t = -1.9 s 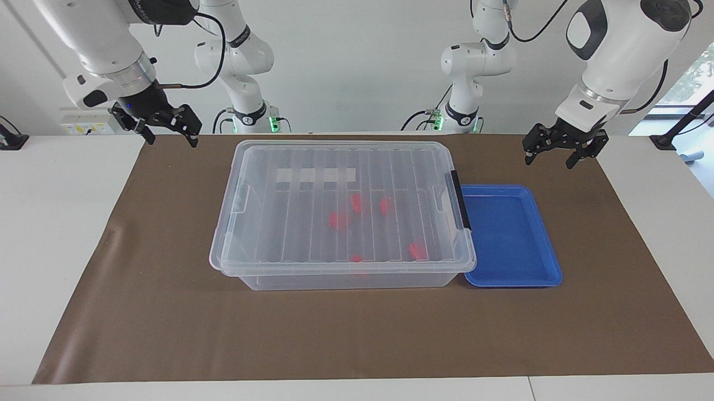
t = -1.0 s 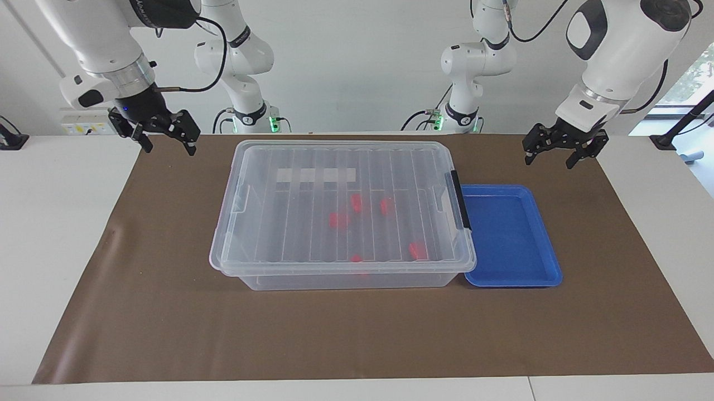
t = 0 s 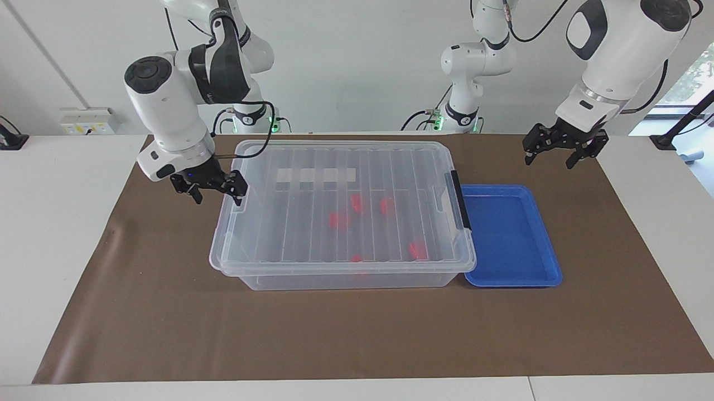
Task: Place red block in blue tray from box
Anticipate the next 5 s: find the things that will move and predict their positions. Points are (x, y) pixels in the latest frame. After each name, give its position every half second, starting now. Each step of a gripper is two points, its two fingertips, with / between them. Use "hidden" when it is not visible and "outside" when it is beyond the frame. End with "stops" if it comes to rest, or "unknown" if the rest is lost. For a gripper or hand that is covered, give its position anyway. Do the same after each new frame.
clear plastic box lid: (343, 205) (343, 205) (338, 204) (322, 204) (301, 203) (283, 203) (268, 203) (254, 203) (248, 203) stops
robot's left gripper: (532, 161)/(571, 164) (532, 161)/(570, 163) (532, 161)/(570, 163) (529, 161)/(568, 164) (500, 166)/(538, 169) (447, 177)/(482, 175) (420, 210)/(451, 202) (411, 233)/(438, 223) (406, 247)/(433, 237) (405, 255)/(431, 245) (407, 255)/(431, 246)
robot's right gripper: (201, 201)/(238, 203) (205, 203)/(240, 205) (197, 204)/(231, 205) (176, 207)/(211, 205) (151, 208)/(188, 204) (137, 207)/(174, 202) (123, 207)/(160, 201) (110, 205)/(148, 199) (103, 204)/(142, 198) (102, 203)/(140, 197) (97, 176)/(139, 168)

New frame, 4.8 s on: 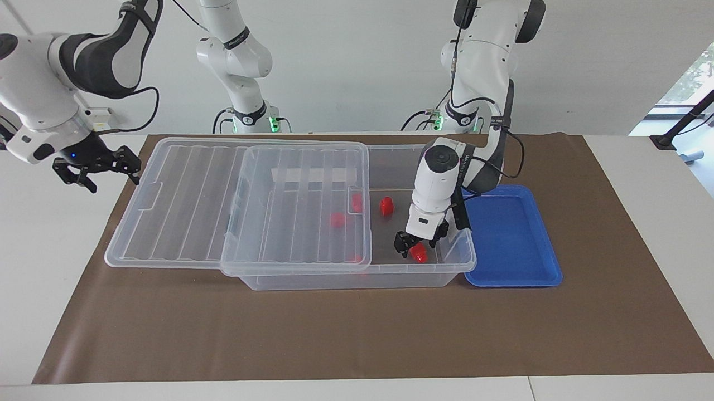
clear plastic box lid: (247, 203) (247, 203) (247, 203) (247, 203) (247, 203) (247, 203) (247, 203) (247, 203) (258, 203) (283, 204) (314, 204)
red block: (417, 252) (420, 249) (423, 245) (442, 211) (484, 208) (506, 229) (508, 246) stops
robot's left gripper: (406, 255)/(432, 246) (413, 255)/(425, 250) (416, 249)/(426, 245) (433, 212)/(445, 209) (478, 208)/(491, 207) (506, 226)/(518, 226) (502, 250)/(513, 249) (495, 246)/(520, 245) (504, 226)/(537, 225) (513, 196)/(550, 196) (525, 169)/(564, 170)
robot's right gripper: (96, 190)/(135, 183) (119, 151)/(160, 145) (156, 141)/(197, 140) (157, 140)/(198, 138) (141, 146)/(175, 144) (116, 167)/(118, 167) (114, 183)/(114, 183) (122, 195)/(123, 195) (132, 198)/(133, 198) (165, 203)/(166, 203) (193, 204)/(193, 204)

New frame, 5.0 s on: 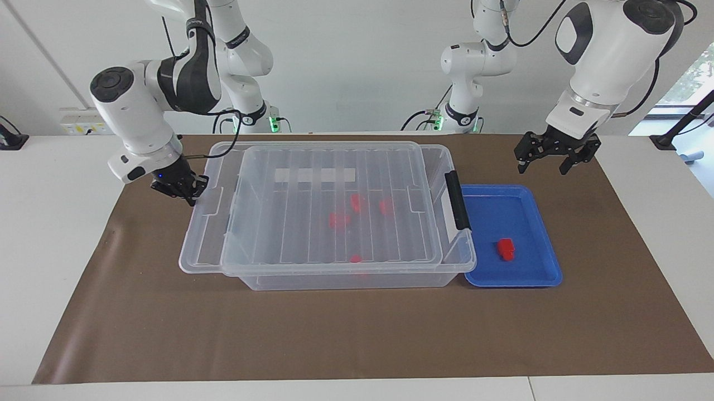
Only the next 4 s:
clear plastic box lid: (315, 204) (326, 204) (336, 204) stops
robot's left gripper: (525, 169)/(564, 170) (526, 168)/(565, 169) (527, 166)/(565, 167) (540, 166)/(579, 167) (549, 160)/(588, 161) (547, 157)/(585, 158) (540, 153)/(578, 156) stops
robot's right gripper: (193, 204)/(194, 204) (209, 203)/(209, 203) (215, 203)/(215, 203) (218, 202)/(218, 202) (218, 202)/(218, 202) (219, 202)/(219, 202) (207, 190)/(220, 190) (169, 149)/(208, 151) (162, 138)/(202, 141)

